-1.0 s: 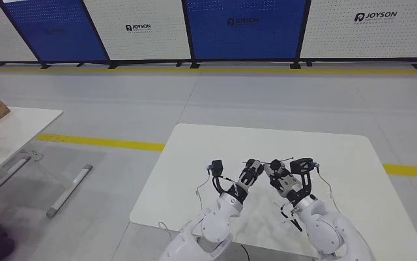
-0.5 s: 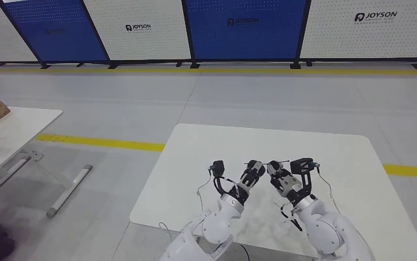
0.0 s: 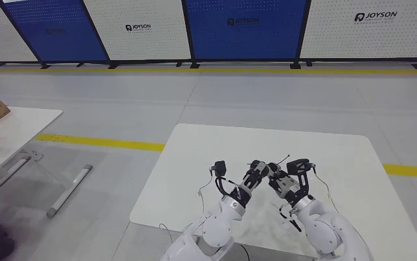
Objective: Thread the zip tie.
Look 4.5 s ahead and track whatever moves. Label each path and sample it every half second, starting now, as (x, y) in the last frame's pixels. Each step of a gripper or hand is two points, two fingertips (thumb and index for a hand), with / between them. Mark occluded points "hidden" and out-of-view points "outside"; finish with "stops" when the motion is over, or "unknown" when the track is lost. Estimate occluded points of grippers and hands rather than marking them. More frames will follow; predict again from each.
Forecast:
black zip tie: (268, 162) (267, 161) (266, 160) (267, 161) (267, 162) (267, 164) (265, 165) (263, 167) (252, 162) (236, 155)
hand on the left: (265, 166)/(266, 168) (261, 162)/(263, 164) (260, 163)/(262, 164) (261, 163)/(263, 164) (262, 164)/(264, 166) (265, 165)/(267, 167) (266, 165)/(267, 167) (267, 167)/(268, 168) (255, 162)/(257, 165) (236, 154)/(239, 157)
hand on the right: (268, 168)/(270, 165) (267, 166)/(271, 164) (269, 165)/(273, 163) (266, 166)/(274, 163) (267, 167)/(272, 164) (268, 167)/(271, 165) (266, 170)/(270, 167) (266, 172)/(269, 169) (288, 166)/(294, 167) (324, 158)/(336, 164)
robot's left gripper: (265, 160)/(265, 160) (261, 157)/(261, 157) (261, 157)/(261, 157) (260, 157)/(260, 157) (263, 160)/(264, 160) (265, 160)/(265, 160) (266, 160)/(266, 160) (267, 161)/(267, 161) (257, 156)/(257, 156) (236, 150)/(236, 150)
robot's right gripper: (265, 166)/(265, 166) (266, 166)/(266, 166) (265, 165)/(273, 163) (263, 167)/(274, 164) (268, 165)/(270, 164) (266, 166)/(267, 166) (262, 170)/(262, 170) (261, 170)/(261, 170) (264, 164)/(271, 163) (322, 158)/(334, 163)

